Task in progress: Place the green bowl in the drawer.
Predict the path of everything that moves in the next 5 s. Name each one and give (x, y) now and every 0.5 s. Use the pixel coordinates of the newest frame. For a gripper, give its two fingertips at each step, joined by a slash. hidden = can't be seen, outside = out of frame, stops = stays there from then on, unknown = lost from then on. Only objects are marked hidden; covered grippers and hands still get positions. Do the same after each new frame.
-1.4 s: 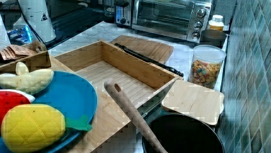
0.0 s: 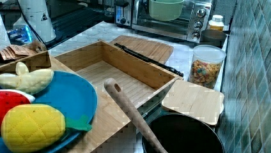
green bowl: (166, 7) (153, 15) (142, 24) (135, 35) (127, 45) (119, 57) (111, 69) (103, 79) stops
robot gripper: outside outside (129, 21)/(126, 21) (122, 32)/(120, 31) (116, 42)/(113, 41) (109, 56)/(106, 54) (101, 71)/(99, 69) (97, 83)/(92, 78) (99, 82)/(88, 73) (101, 81)/(86, 70) (103, 79)/(88, 69)

